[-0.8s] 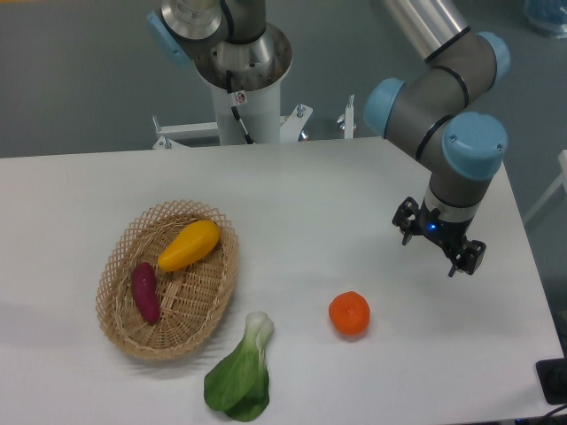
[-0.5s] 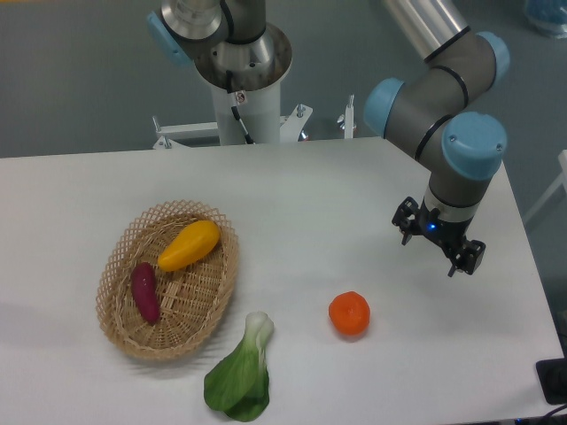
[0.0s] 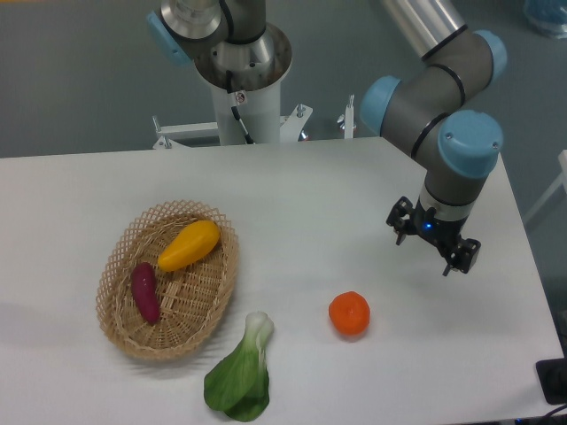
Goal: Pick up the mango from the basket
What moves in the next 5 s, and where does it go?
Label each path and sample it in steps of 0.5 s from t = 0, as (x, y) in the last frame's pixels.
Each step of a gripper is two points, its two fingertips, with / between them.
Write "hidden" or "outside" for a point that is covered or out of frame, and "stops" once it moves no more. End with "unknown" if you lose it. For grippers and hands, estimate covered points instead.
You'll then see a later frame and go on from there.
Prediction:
yellow mango: (190, 245) (190, 245) (190, 245) (190, 245) (190, 245) (190, 245) (190, 245) (190, 246) (190, 250) (204, 258) (258, 260)
gripper: (448, 270)/(405, 242) (405, 277)/(362, 249) (344, 296)/(301, 266) (276, 280)/(238, 249) (220, 272)/(184, 240) (197, 260)/(165, 227) (205, 264)/(173, 232) (203, 262)/(175, 235) (194, 256)/(181, 245) (202, 265)/(189, 254) (271, 264)/(255, 255)

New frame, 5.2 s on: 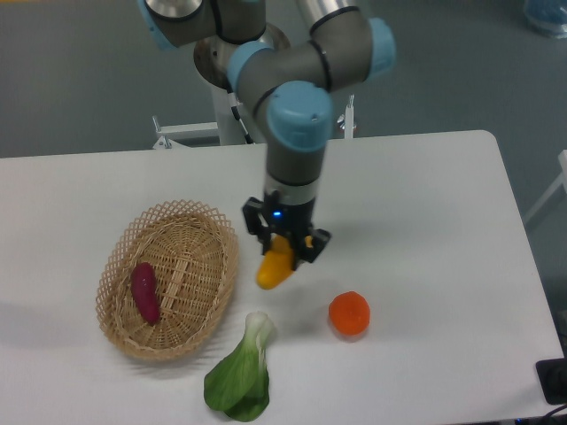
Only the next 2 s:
yellow mango: (282, 259) (355, 245) (404, 235) (424, 229) (435, 226)
gripper: (293, 262)/(278, 254) (376, 248)/(360, 241) (419, 238)/(403, 230) (438, 237)/(422, 228) (449, 229)/(433, 220)

